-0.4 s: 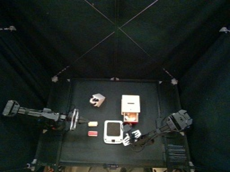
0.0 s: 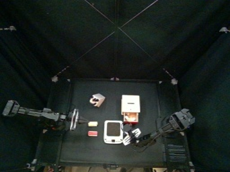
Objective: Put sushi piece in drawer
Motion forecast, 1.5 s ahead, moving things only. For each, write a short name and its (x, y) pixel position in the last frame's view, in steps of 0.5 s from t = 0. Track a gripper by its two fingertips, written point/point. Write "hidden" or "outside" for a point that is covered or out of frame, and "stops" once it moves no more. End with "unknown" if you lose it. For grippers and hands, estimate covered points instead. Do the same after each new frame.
right gripper: (124, 128)/(128, 126) (126, 125)/(129, 123) (132, 121)/(133, 120) (131, 119)/(132, 118)

